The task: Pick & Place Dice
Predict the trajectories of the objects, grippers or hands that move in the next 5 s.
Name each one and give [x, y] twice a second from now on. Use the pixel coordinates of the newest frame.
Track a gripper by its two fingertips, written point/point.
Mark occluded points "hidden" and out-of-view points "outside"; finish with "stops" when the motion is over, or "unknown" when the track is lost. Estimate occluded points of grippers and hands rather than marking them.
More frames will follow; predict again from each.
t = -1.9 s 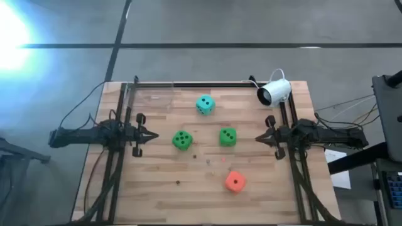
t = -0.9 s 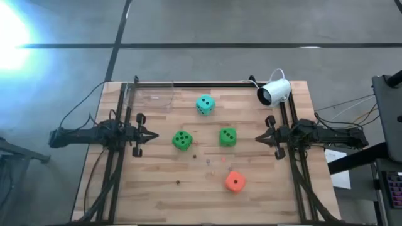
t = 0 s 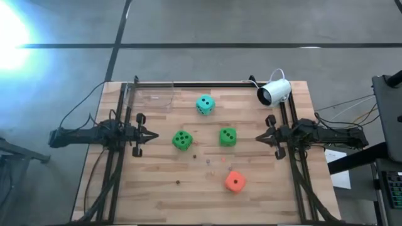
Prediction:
robot's left gripper: [159, 135]/[159, 136] [159, 135]/[159, 136] [159, 135]/[159, 136] [159, 135]/[159, 136] [159, 135]/[159, 136] [159, 136]/[159, 137] [158, 134]/[158, 135] [157, 129]/[157, 129] [171, 134]/[171, 134] [172, 135]/[172, 135] [172, 131]/[172, 131]
robot's right gripper: [256, 139]/[256, 139] [256, 139]/[256, 139] [257, 138]/[257, 137] [264, 133]/[264, 132] [274, 128]/[273, 127] [268, 123]/[268, 122] [258, 126]/[257, 125] [258, 126]/[258, 125] [258, 125]/[258, 125] [258, 123]/[258, 122] [258, 121]/[258, 121]

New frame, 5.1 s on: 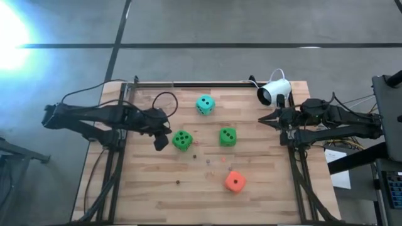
robot's left gripper: [172, 131]/[172, 131] [176, 133]/[176, 133] [177, 136]/[177, 136] [177, 137]/[177, 137] [176, 136]/[177, 137] [172, 132]/[180, 141] [175, 132]/[186, 142] stops

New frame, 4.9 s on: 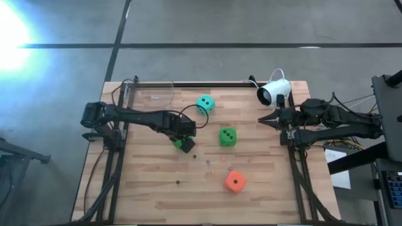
large green die: [182, 140] [182, 140] [182, 140] [182, 140] [181, 139] [179, 139] [177, 137] [177, 137] [177, 136] [173, 132] [162, 115]
robot's left gripper: [176, 133]/[187, 143] [176, 133]/[187, 143] [176, 132]/[188, 143] [177, 135]/[188, 145] [175, 133]/[186, 143] [173, 132]/[184, 143] [170, 131]/[181, 141] [170, 130]/[181, 140] [170, 130]/[180, 140] [169, 126]/[179, 135] [154, 110]/[167, 116]

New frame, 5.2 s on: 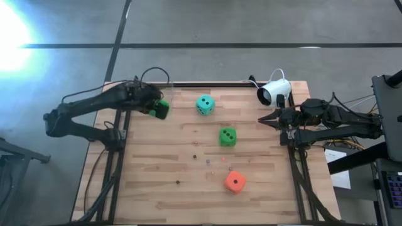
large green die: [158, 109] [149, 98] [146, 95] [145, 94] [144, 93] [145, 95] [147, 93] [145, 91] [143, 88] [142, 87] [145, 90]
robot's left gripper: [151, 104]/[163, 109] [141, 94]/[154, 97] [134, 88]/[148, 89] [137, 90]/[150, 92] [137, 91]/[151, 93] [139, 93]/[152, 95] [140, 90]/[154, 92] [138, 89]/[152, 91] [136, 86]/[150, 88] [136, 86]/[150, 88] [139, 88]/[154, 90]

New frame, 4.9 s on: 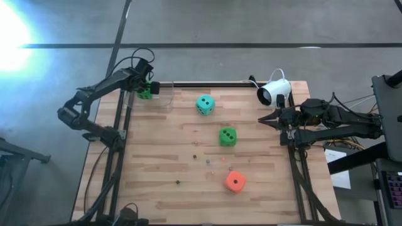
robot's right gripper: [258, 122]/[258, 121] [258, 122]/[258, 121] [258, 122]/[258, 121] [258, 122]/[258, 121] [258, 122]/[258, 121] [251, 115]/[251, 114] [247, 111]/[247, 110] stops

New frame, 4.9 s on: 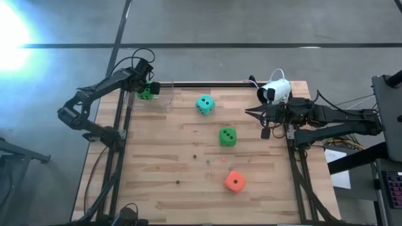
large green die: [145, 90] [145, 90] [144, 94] [142, 98] [141, 100] [141, 100] hidden hidden hidden hidden hidden
robot's left gripper: [139, 88]/[152, 90] [139, 88]/[152, 90] [138, 88]/[152, 90] [135, 96]/[149, 98] [138, 92]/[152, 94] [149, 89]/[162, 96] [163, 95]/[174, 105] stops
robot's right gripper: [245, 112]/[245, 111] [245, 112]/[245, 111] [245, 112]/[245, 111] [245, 112]/[245, 111] [245, 112]/[245, 111] [245, 112]/[245, 111] [245, 112]/[245, 111] [244, 113]/[244, 112] [237, 105]/[237, 104] [223, 100]/[223, 99] [215, 95]/[216, 95]

